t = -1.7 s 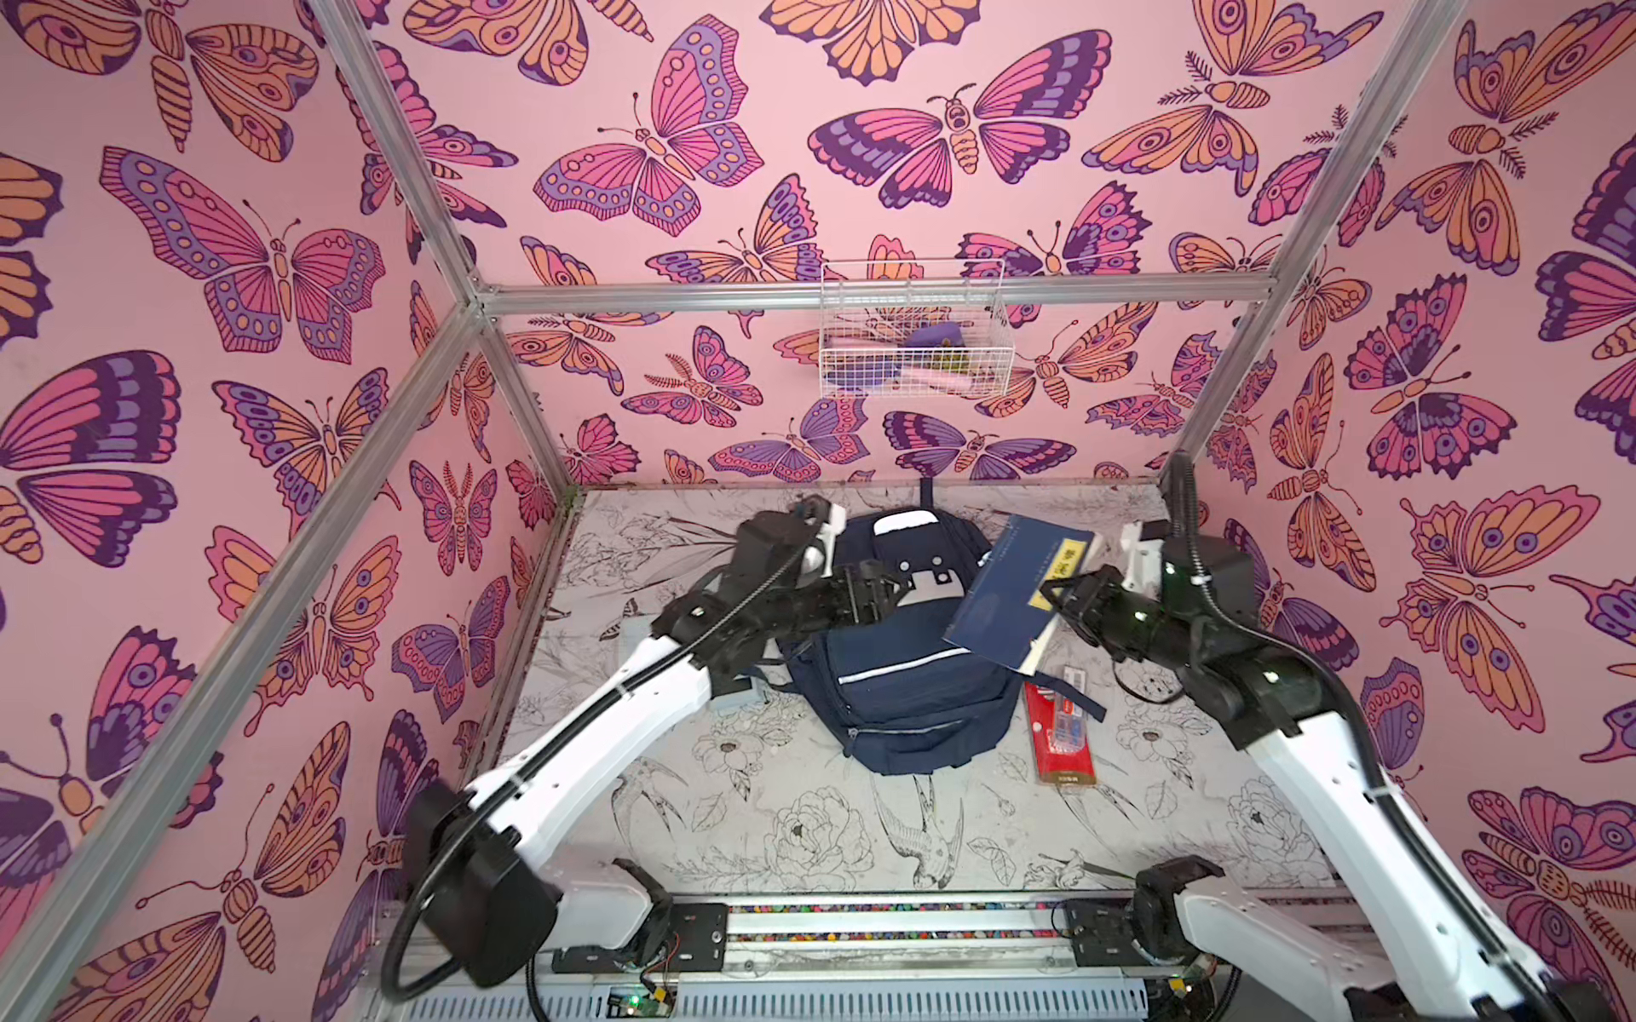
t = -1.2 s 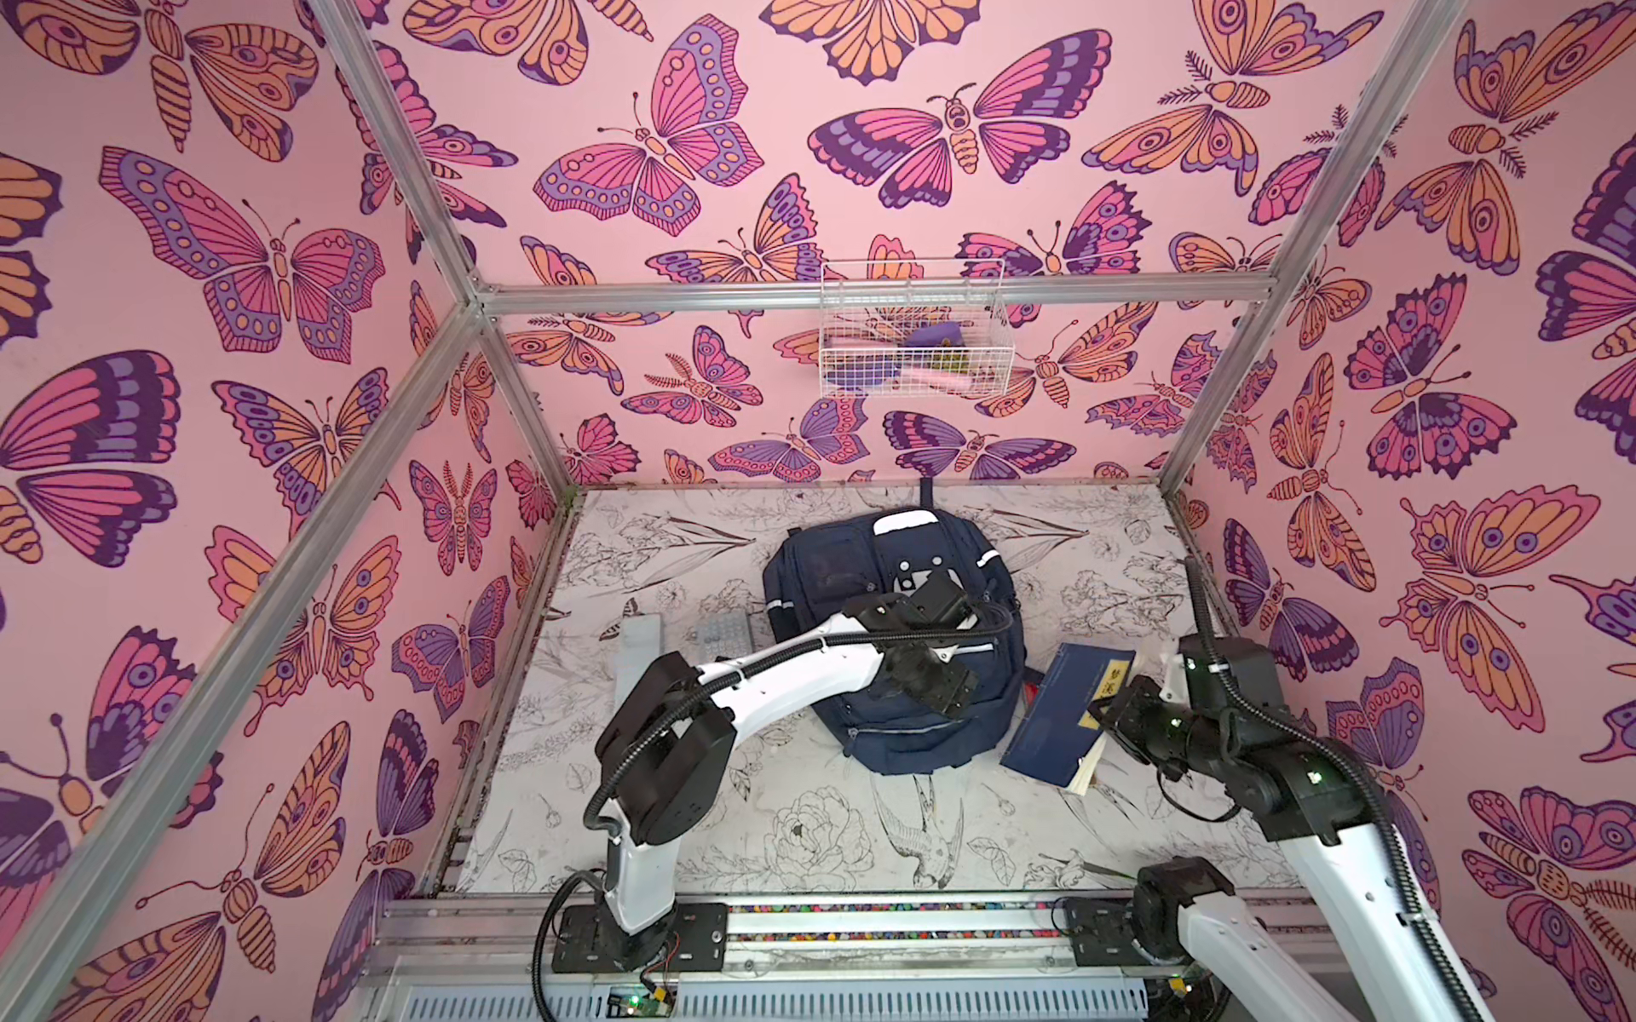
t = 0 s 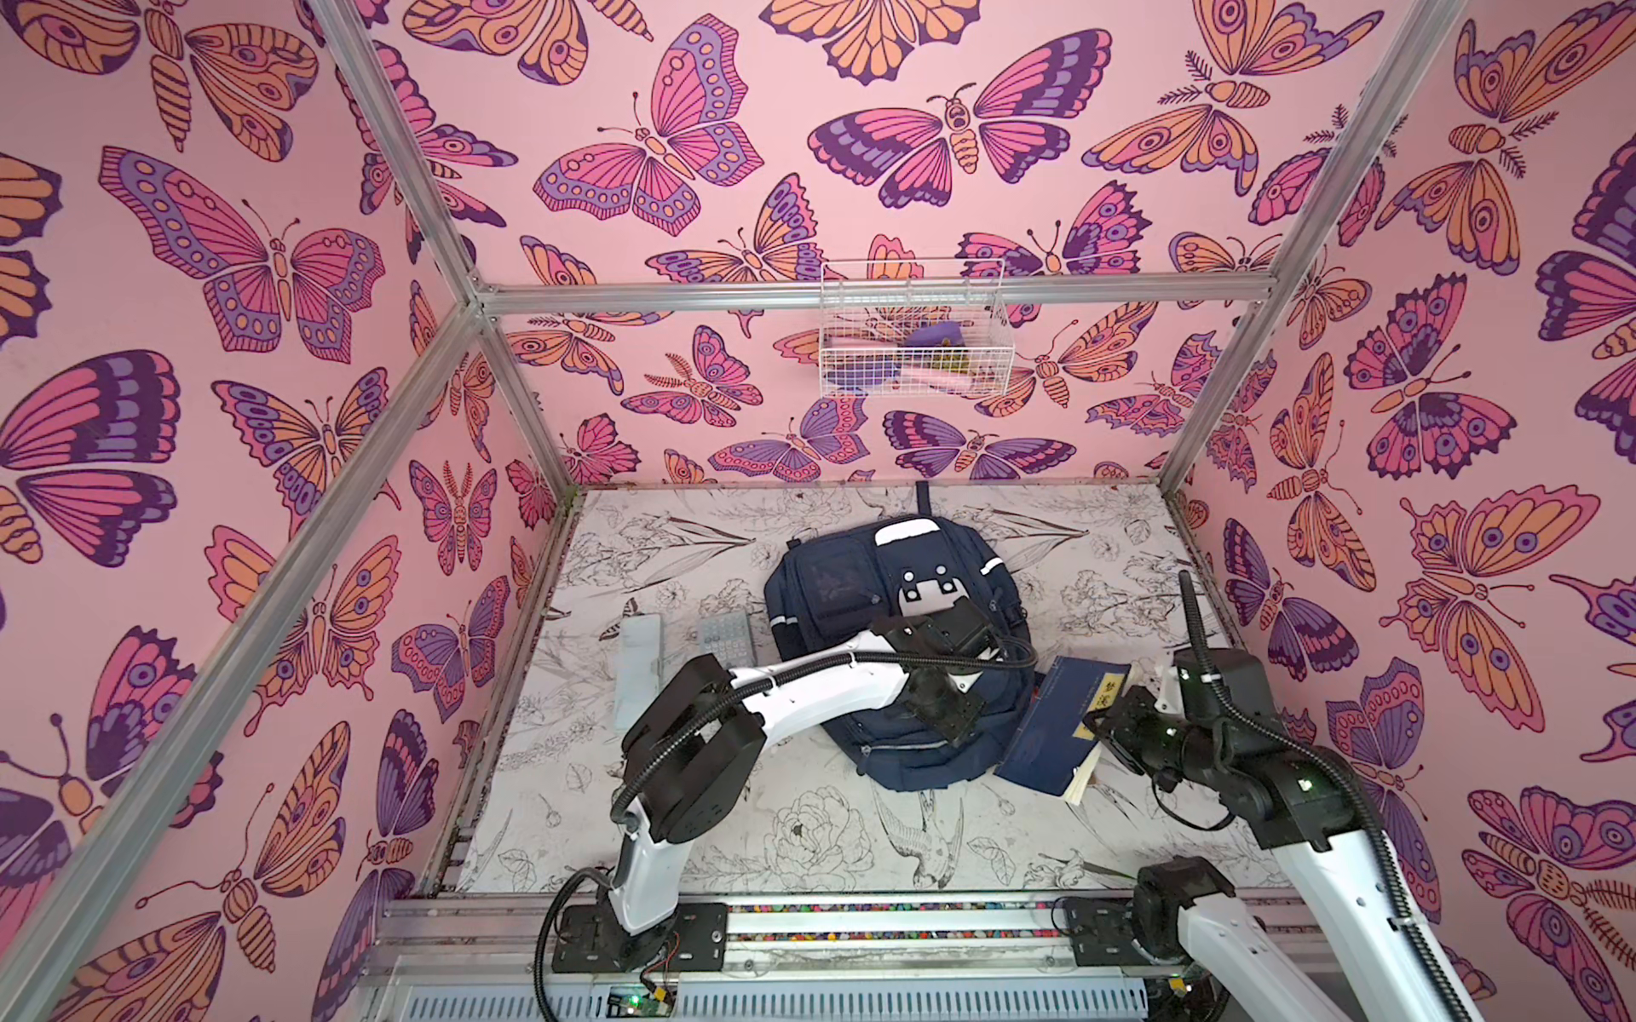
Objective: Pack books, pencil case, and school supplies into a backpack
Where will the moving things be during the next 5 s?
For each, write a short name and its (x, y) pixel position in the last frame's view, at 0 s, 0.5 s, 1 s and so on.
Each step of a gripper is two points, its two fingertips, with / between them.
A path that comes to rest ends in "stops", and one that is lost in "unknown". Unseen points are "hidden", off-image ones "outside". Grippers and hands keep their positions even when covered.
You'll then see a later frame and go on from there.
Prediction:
blue book with yellow label: (1063, 728) (1065, 726) (1066, 723) (1047, 708) (990, 684) (936, 675) hidden hidden hidden hidden hidden
robot's left gripper: (948, 715)/(975, 735) (955, 730)/(978, 748) (958, 733)/(960, 734) (939, 660)/(940, 661) (941, 646)/(942, 646) (954, 648)/(955, 648) (941, 646)/(943, 646) (902, 678)/(933, 667) (822, 726)/(855, 699) (842, 726)/(854, 710) (853, 715)/(854, 713)
robot's right gripper: (1085, 718)/(1089, 722) (1085, 721)/(1090, 726) (1087, 713)/(1091, 718) (1075, 698)/(1079, 702) (1023, 679)/(1025, 684) (948, 647)/(950, 651) (950, 645)/(972, 675) (1011, 735)/(1043, 749) (901, 743)/(947, 737) (858, 759)/(894, 751) (866, 746)/(887, 745)

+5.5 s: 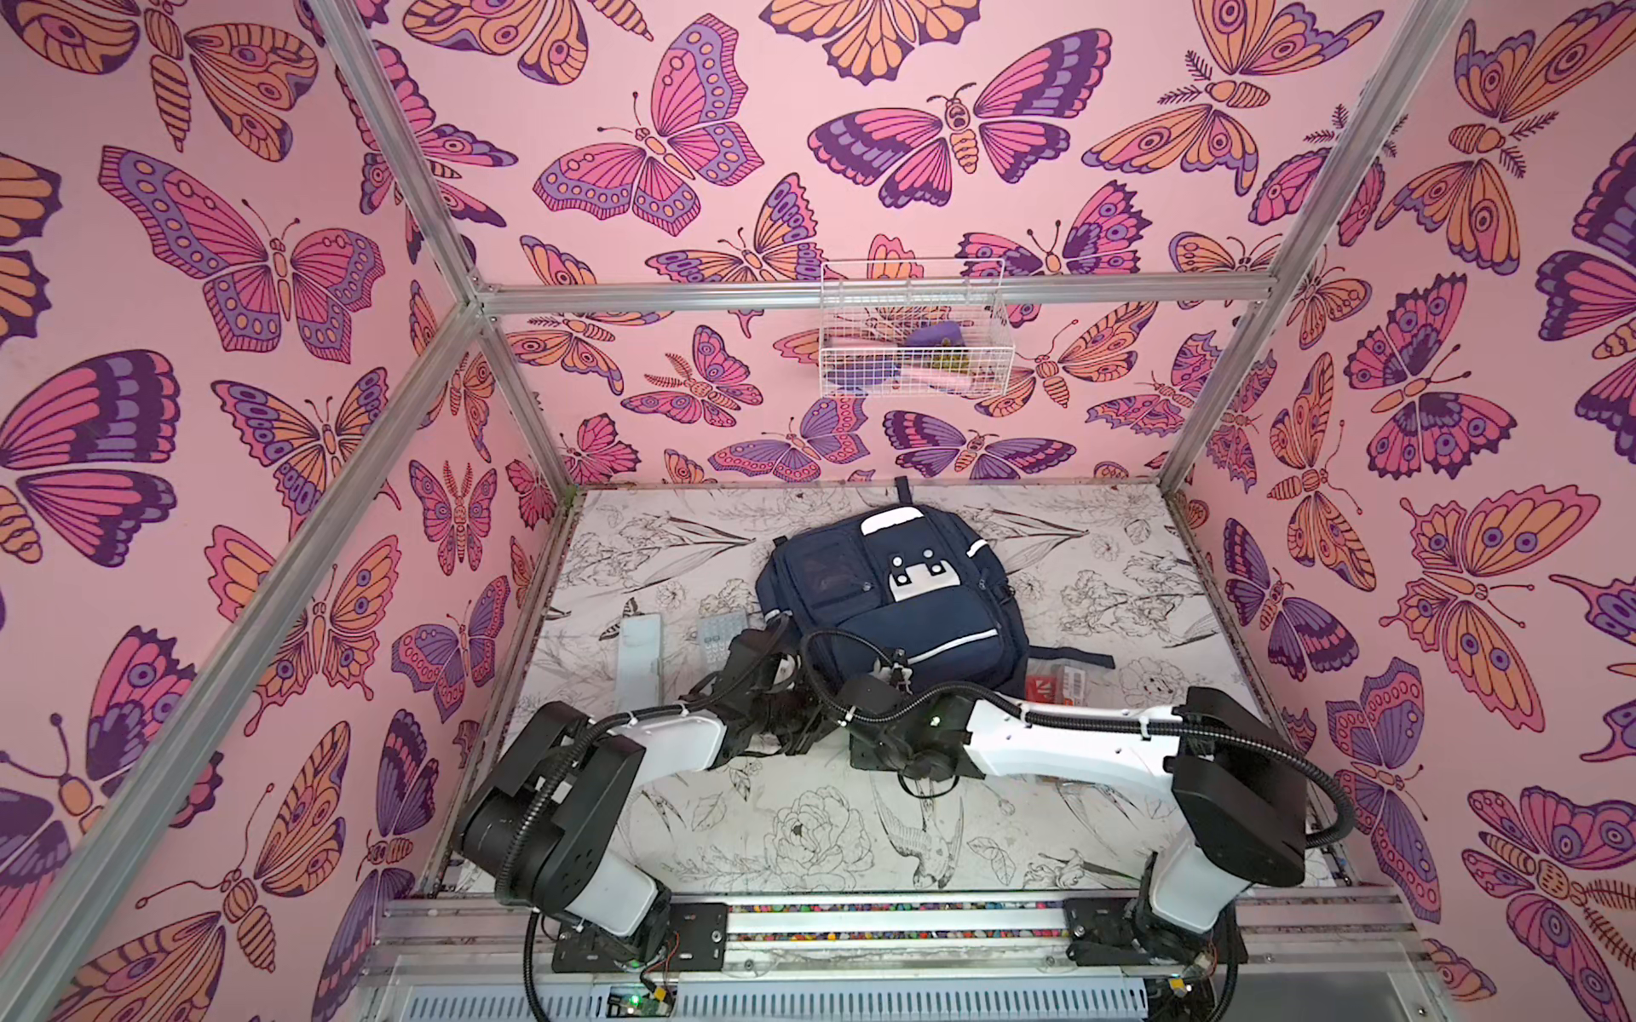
robot's left gripper: (853, 715)/(854, 713) (853, 715)/(854, 713) (843, 717)/(845, 715) (790, 678)/(791, 676) (775, 692)/(802, 652) (837, 728)/(861, 696) (852, 717)/(858, 708) (857, 738)/(883, 695) (873, 725)/(877, 719) (869, 720)/(871, 718) (857, 724)/(858, 722)
robot's right gripper: (864, 741)/(877, 741) (870, 744)/(872, 744) (899, 749)/(902, 749) (943, 715)/(946, 715) (906, 730)/(909, 729) (889, 734)/(891, 733) (891, 726)/(894, 725) (893, 728)/(896, 727) (901, 732)/(904, 731) (962, 704)/(965, 703) (984, 683)/(986, 682)

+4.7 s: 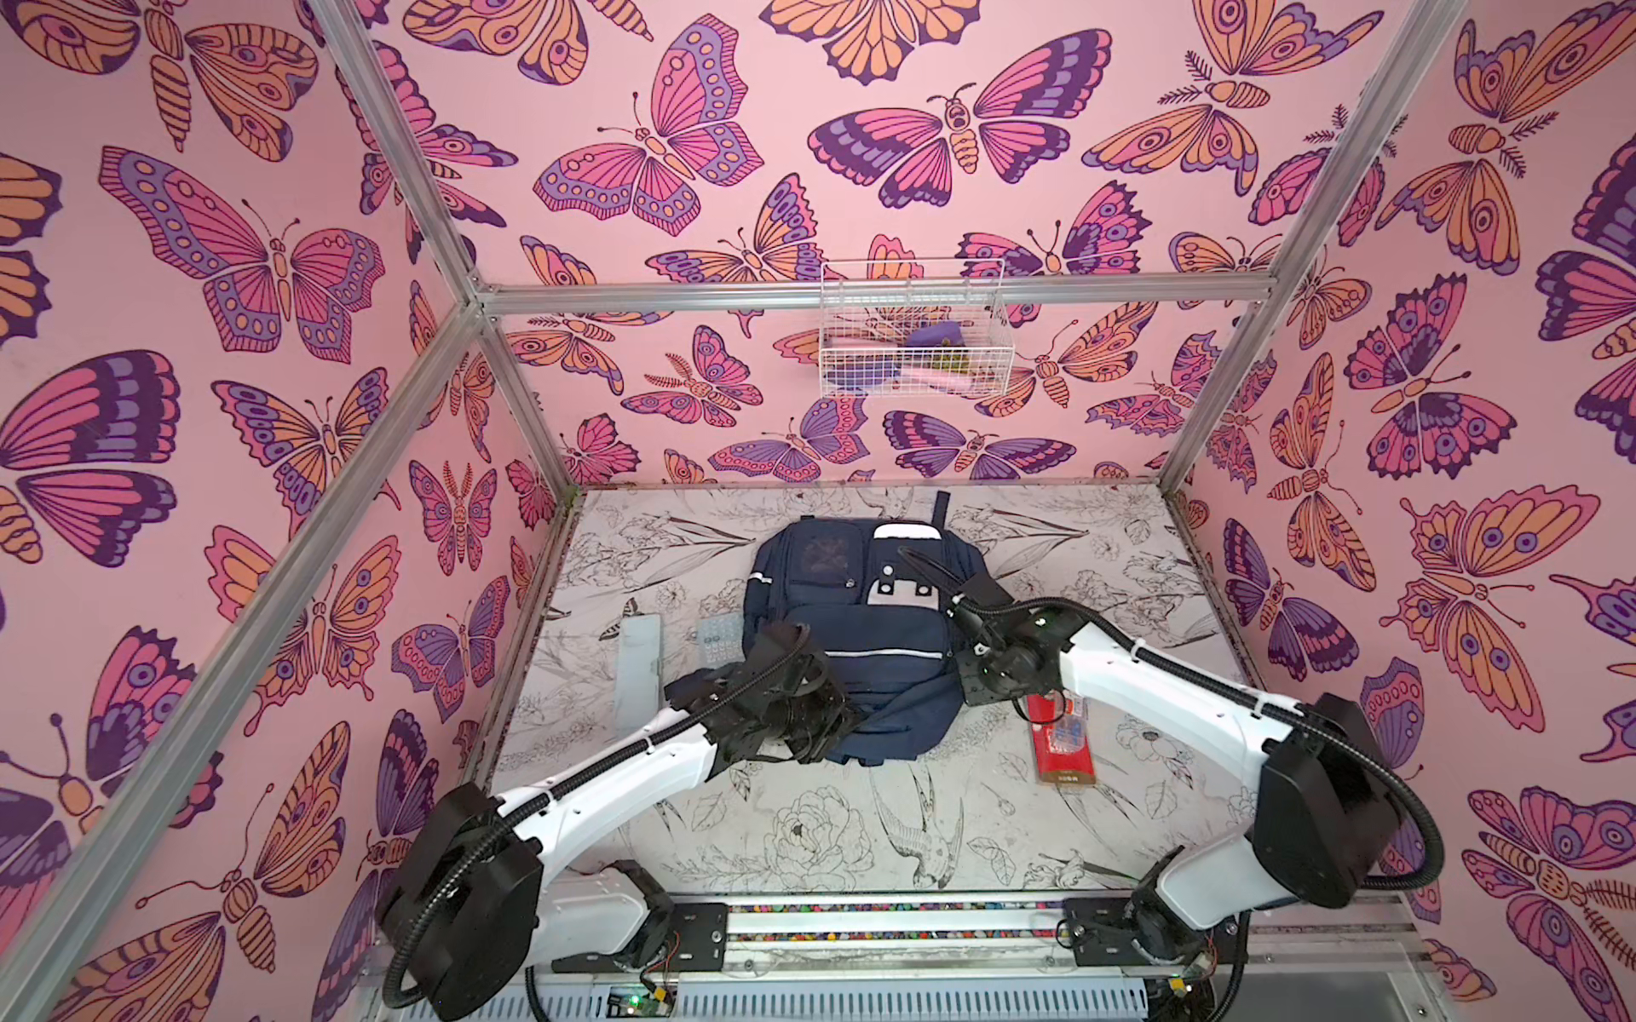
robot's left gripper: (862, 717)/(864, 715) (859, 733)/(861, 731) (844, 691)/(889, 647) (849, 706)/(887, 666) (859, 708)/(891, 668) (867, 677)/(868, 675) (860, 668)/(862, 666) (860, 665)/(861, 663) (852, 656)/(853, 654) stops
robot's right gripper: (984, 683)/(986, 683) (979, 686)/(996, 683) (958, 655)/(999, 654) (913, 678)/(939, 684) (913, 671)/(918, 674) (918, 664)/(936, 672) (962, 618)/(993, 630) (953, 610)/(979, 623) (954, 640)/(974, 652) (958, 654)/(969, 660) (960, 660)/(962, 661)

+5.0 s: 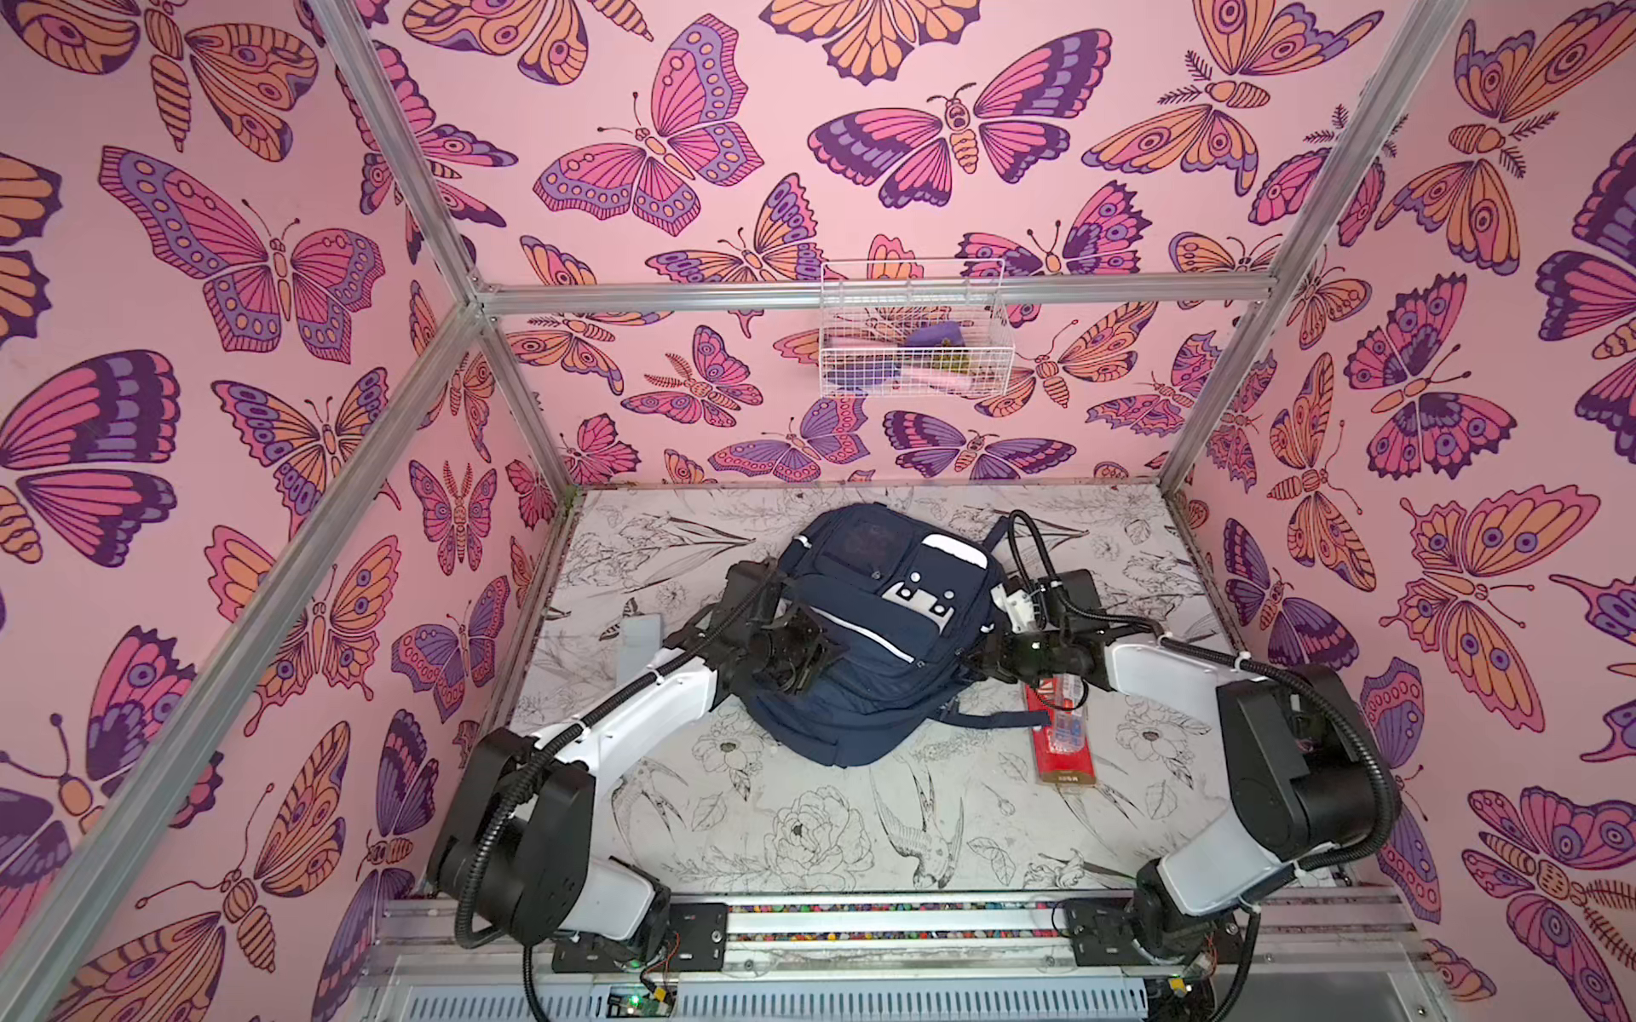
navy blue backpack: (872, 631) (872, 631) (883, 631) (893, 632) (897, 634) (896, 634) (902, 636) (908, 635) stops
robot's left gripper: (845, 649)/(846, 647) (845, 651)/(846, 649) (861, 656)/(861, 654) (808, 670)/(826, 616) (801, 682)/(809, 664) (811, 690)/(823, 662) (763, 690)/(778, 646) (794, 690)/(796, 681) (800, 664)/(800, 662) (818, 687)/(818, 686) (822, 687)/(822, 686)
robot's right gripper: (960, 660)/(962, 661) (948, 686)/(950, 686) (863, 719)/(865, 719) (891, 707)/(894, 707) (899, 718)/(902, 718) (820, 710)/(822, 710) (863, 702)/(866, 702) (859, 713)/(862, 713) (797, 682)/(799, 682) (850, 666)/(852, 666) (803, 672)/(806, 672)

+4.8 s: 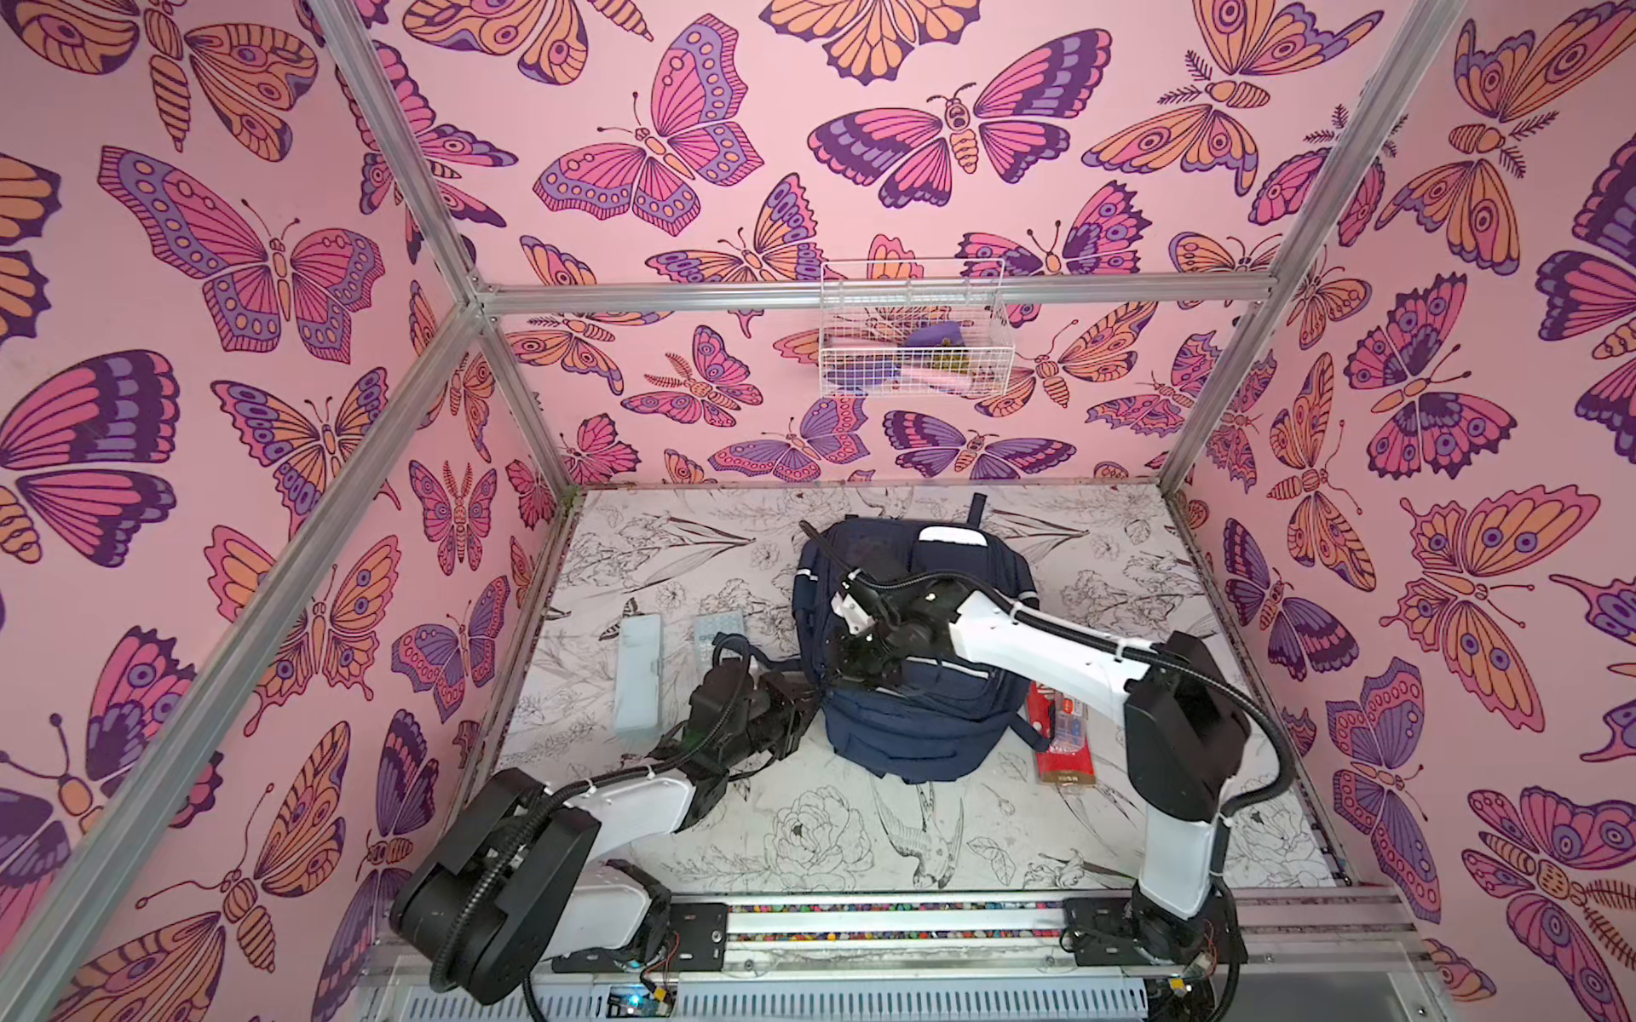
light blue calculator: (723, 657) (723, 657) hidden hidden hidden hidden hidden hidden (844, 590) (857, 592) (937, 622)
robot's left gripper: (827, 691)/(827, 690) (816, 698)/(820, 685) (722, 672)/(766, 631) (704, 708)/(764, 687) (696, 708)/(757, 691) (706, 698)/(754, 684) (687, 678)/(739, 657) (767, 650)/(818, 643) (818, 654)/(868, 654) (821, 651)/(870, 650) (819, 622)/(879, 637)
robot's right gripper: (823, 683)/(825, 684) (801, 674)/(813, 677) (807, 641)/(847, 648) (836, 669)/(879, 676) (841, 670)/(883, 677) (849, 667)/(888, 673) (843, 651)/(882, 657) (823, 592)/(860, 599) (845, 589)/(868, 593) (855, 589)/(863, 590) (962, 598)/(970, 601)

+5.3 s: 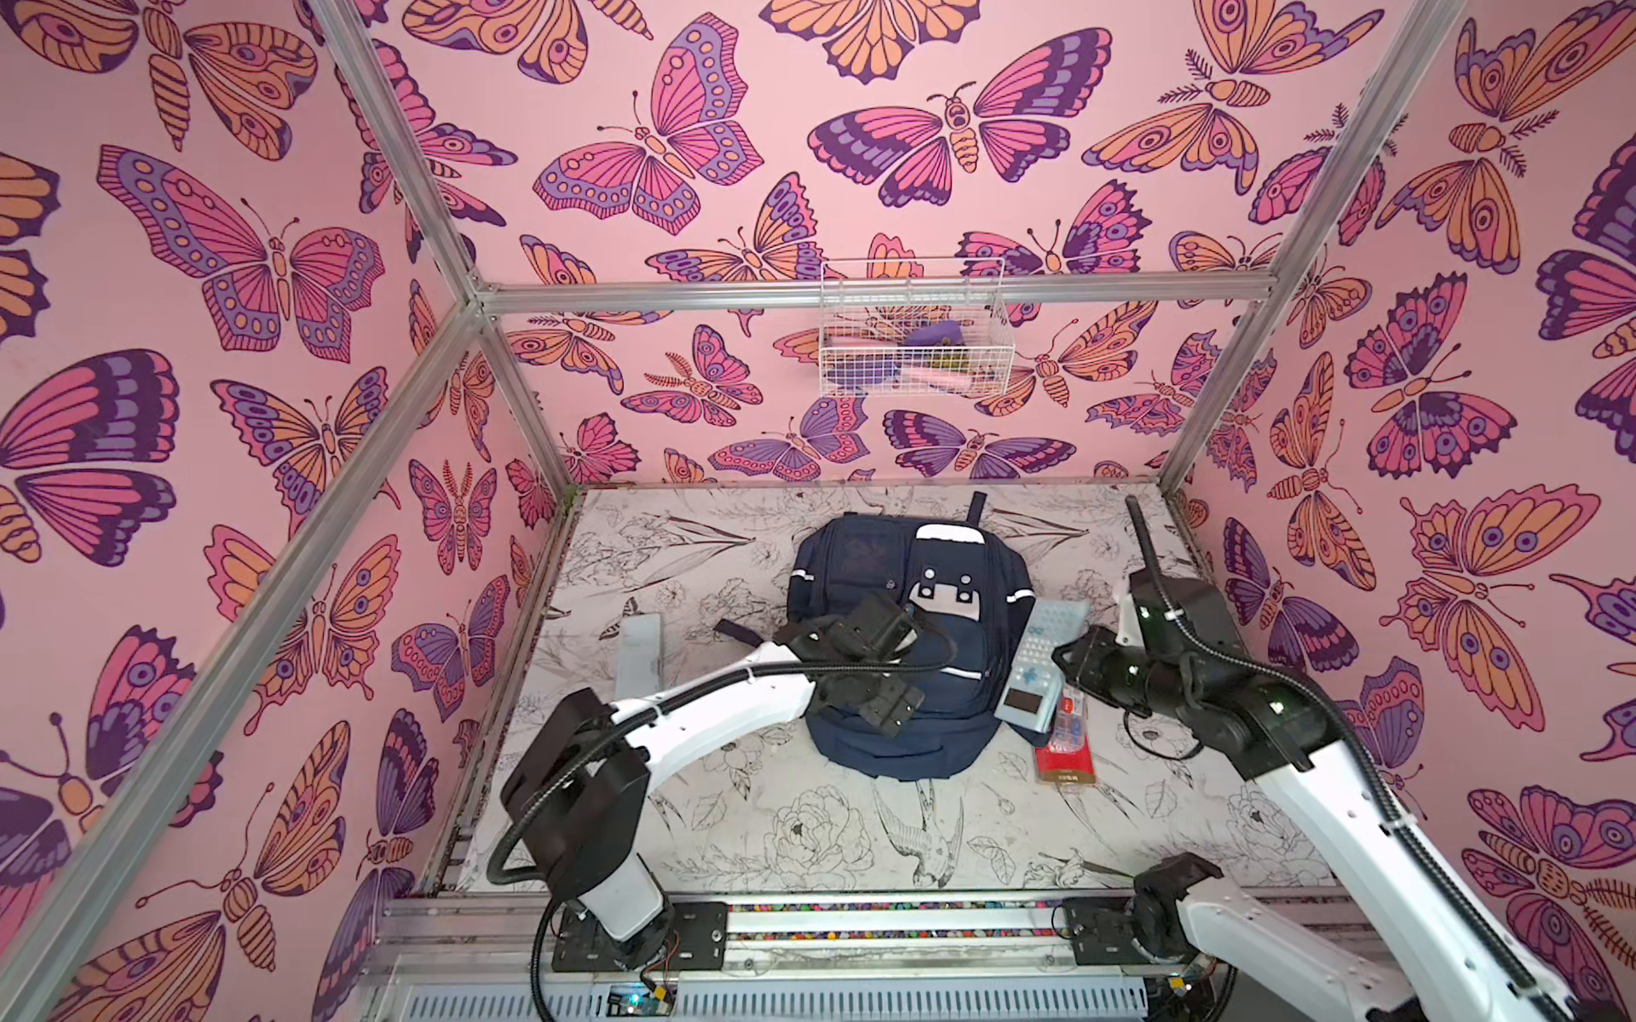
navy blue backpack: (907, 644) (909, 642) (908, 634) (907, 640) (905, 648) (883, 645) (884, 655) stops
light blue calculator: (1043, 664) (1049, 685) (1046, 691) (1043, 683) (983, 673) hidden hidden hidden hidden hidden hidden
robot's left gripper: (857, 665)/(908, 707) (876, 672)/(913, 716) (897, 680)/(910, 697) (904, 636)/(906, 638) (911, 624)/(913, 626) (901, 626)/(903, 627) (894, 641)/(896, 642) (804, 640)/(868, 656) (613, 691)/(674, 650) (605, 735)/(653, 683) (620, 737)/(672, 694)
robot's right gripper: (1054, 654)/(1062, 659) (1063, 682)/(1072, 687) (1058, 678)/(1066, 683) (1058, 672)/(1066, 677) (1000, 667)/(1006, 672) (915, 626)/(927, 638) (962, 636)/(989, 662) (1030, 667)/(1070, 691) (1015, 674)/(1055, 695) (1006, 669)/(1044, 690) (999, 667)/(1034, 689)

